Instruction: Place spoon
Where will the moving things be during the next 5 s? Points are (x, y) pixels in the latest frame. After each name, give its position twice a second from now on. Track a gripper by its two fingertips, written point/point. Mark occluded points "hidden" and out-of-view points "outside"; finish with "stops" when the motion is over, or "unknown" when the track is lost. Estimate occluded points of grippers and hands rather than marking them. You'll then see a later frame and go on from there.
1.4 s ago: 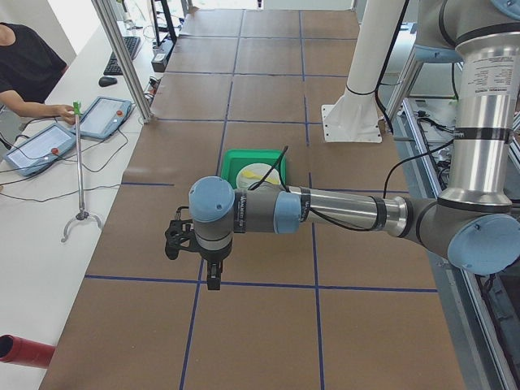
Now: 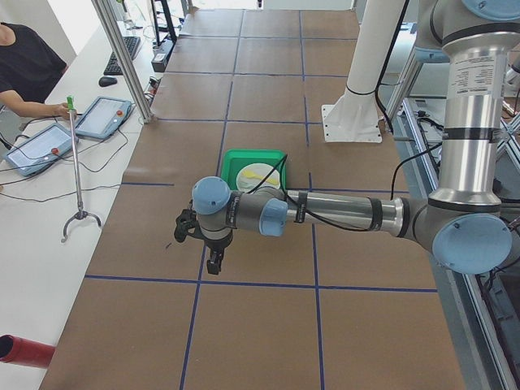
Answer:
yellow plastic spoon: (260, 177) hidden (260, 177) (260, 177) (260, 177) (260, 177) (260, 177) (257, 168) (252, 156) (250, 159) hidden
black robot gripper: (213, 275)/(214, 270) (231, 208)/(233, 204) (245, 184)/(247, 180) (248, 184)/(250, 179) (251, 183)/(253, 178) (253, 182)/(255, 178) (255, 180)/(256, 177) (253, 171)/(254, 168) (250, 158)/(250, 156) (249, 161)/(249, 159) (239, 170)/(240, 167)

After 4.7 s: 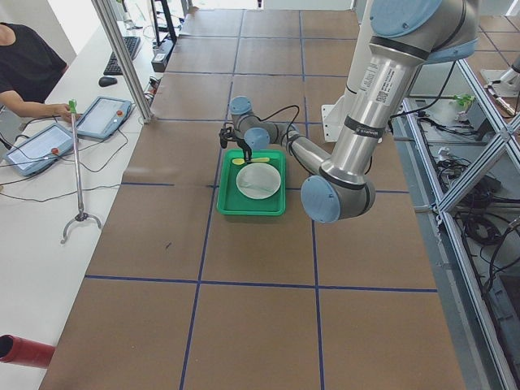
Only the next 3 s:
black robot gripper: (248, 163)/(248, 160) (233, 175)/(234, 172) (218, 188)/(219, 184) (204, 208)/(206, 203) (196, 272)/(199, 267) (193, 293)/(195, 287) (192, 293)/(194, 288)

